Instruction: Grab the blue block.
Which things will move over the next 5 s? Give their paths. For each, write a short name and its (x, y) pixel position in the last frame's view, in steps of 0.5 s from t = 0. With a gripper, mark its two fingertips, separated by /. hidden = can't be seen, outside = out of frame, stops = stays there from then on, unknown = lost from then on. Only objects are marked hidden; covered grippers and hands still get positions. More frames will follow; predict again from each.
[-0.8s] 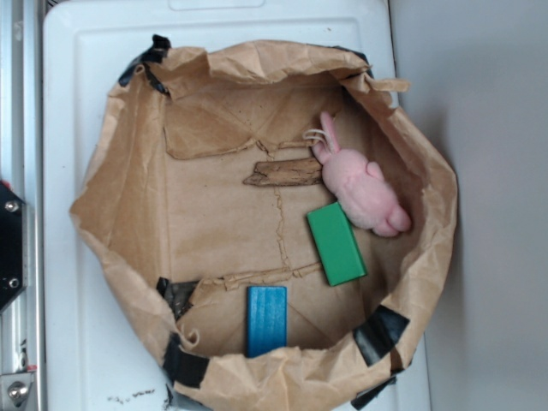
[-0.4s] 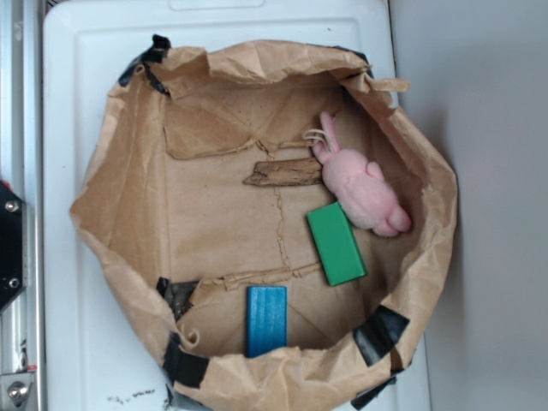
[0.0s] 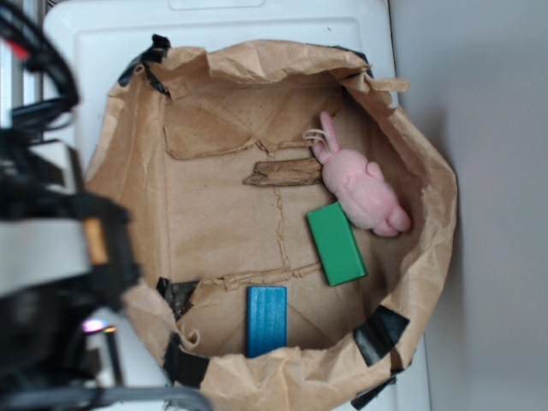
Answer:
black robot gripper: (110, 332)/(70, 154) (172, 302)/(158, 161) (224, 281)/(227, 158) (256, 265)/(276, 155) (232, 261)/(273, 167) (230, 272)/(281, 188) (228, 283)/(289, 210) (229, 295)/(299, 232) (237, 312)/(315, 259) (235, 317)/(318, 270) (227, 317)/(317, 278)

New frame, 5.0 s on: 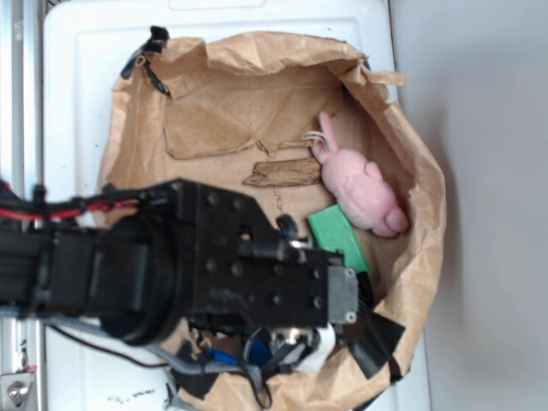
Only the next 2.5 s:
green block: (339, 245) (334, 238) (331, 235) stops
black robot gripper: (227, 317)/(317, 278) (235, 317)/(319, 278) (234, 320)/(317, 285) (221, 328)/(306, 301) (210, 330)/(295, 304) (201, 330)/(287, 304)

